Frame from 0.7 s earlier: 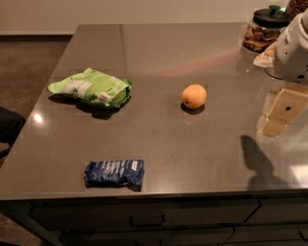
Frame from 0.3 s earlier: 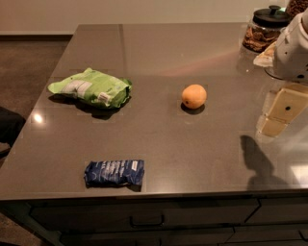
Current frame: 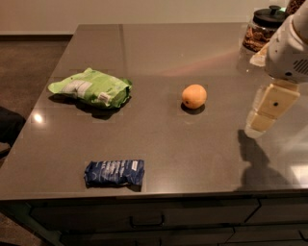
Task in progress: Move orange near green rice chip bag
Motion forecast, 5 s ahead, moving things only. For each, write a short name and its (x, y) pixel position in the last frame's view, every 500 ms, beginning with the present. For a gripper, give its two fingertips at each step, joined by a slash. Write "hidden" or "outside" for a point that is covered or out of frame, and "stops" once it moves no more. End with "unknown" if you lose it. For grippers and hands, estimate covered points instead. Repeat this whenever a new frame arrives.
orange: (194, 97) (194, 97) (194, 97) (194, 97) (194, 97) (194, 97) (193, 98) (191, 98) (189, 97) (182, 97) (162, 97)
robot gripper: (251, 135)/(250, 62) (226, 126)/(242, 62) (209, 120)/(232, 64) (195, 116)/(221, 68) (181, 112)/(211, 72) (178, 112)/(207, 77) (178, 110)/(200, 85) (178, 107)/(192, 91) (177, 106)/(190, 91) (170, 105)/(182, 91) (150, 104)/(162, 90)

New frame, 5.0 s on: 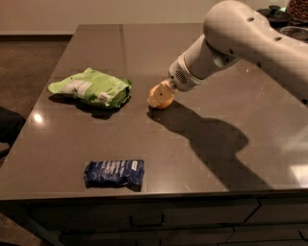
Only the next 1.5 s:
orange: (162, 97) (149, 95) (142, 95) (141, 96)
robot gripper: (150, 104)/(162, 90) (138, 103)/(149, 89) (131, 102)/(142, 88) (129, 103)/(141, 89)

